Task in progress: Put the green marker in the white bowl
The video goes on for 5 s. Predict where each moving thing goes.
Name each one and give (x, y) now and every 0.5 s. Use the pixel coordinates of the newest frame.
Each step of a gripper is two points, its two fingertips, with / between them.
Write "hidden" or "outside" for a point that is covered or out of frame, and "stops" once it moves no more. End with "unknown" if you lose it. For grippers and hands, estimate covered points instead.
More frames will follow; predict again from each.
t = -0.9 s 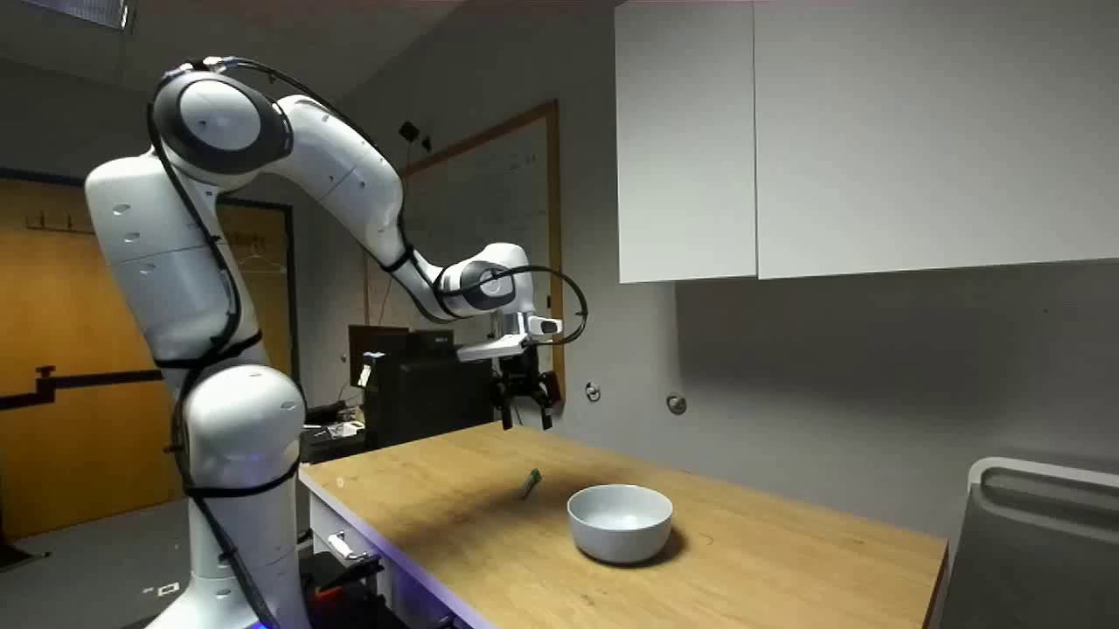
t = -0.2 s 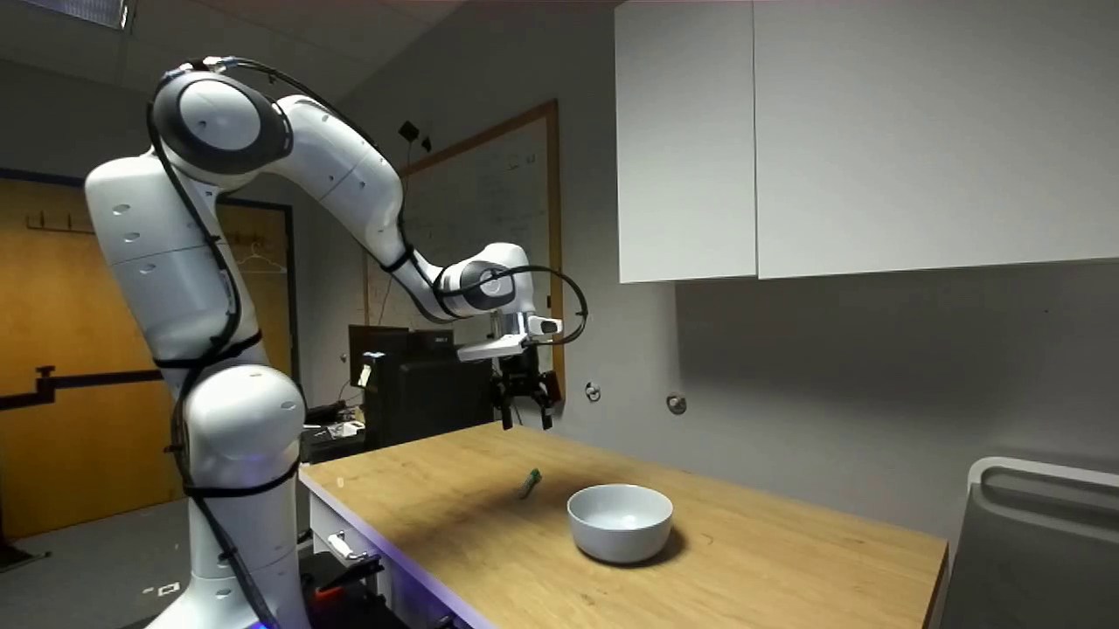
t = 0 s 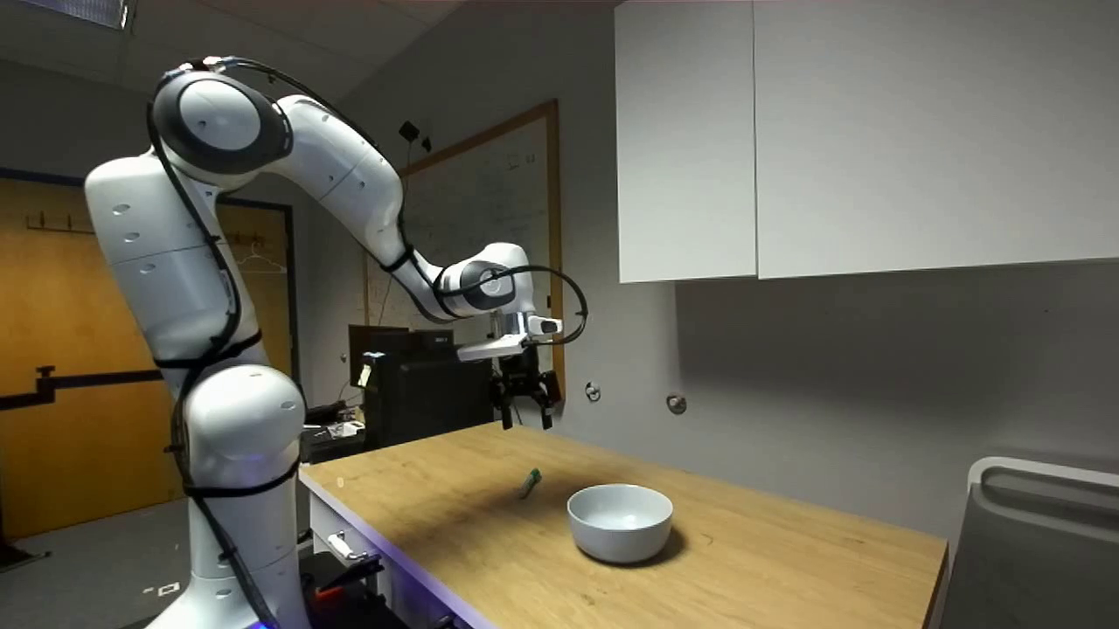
green marker: (530, 484) (530, 484) (530, 484) (530, 484) (530, 484) (533, 481) (546, 471) (563, 462) (575, 466) (587, 468) (597, 470)
gripper: (548, 428)/(511, 428) (549, 425)/(511, 426) (546, 426)/(509, 425) (547, 449)/(510, 445) (546, 482)/(510, 474) (542, 487)/(525, 483) (547, 475)/(540, 474) (577, 459)/(569, 459) (597, 464)/(589, 463) (598, 461)/(590, 459) (612, 460)/(604, 458)

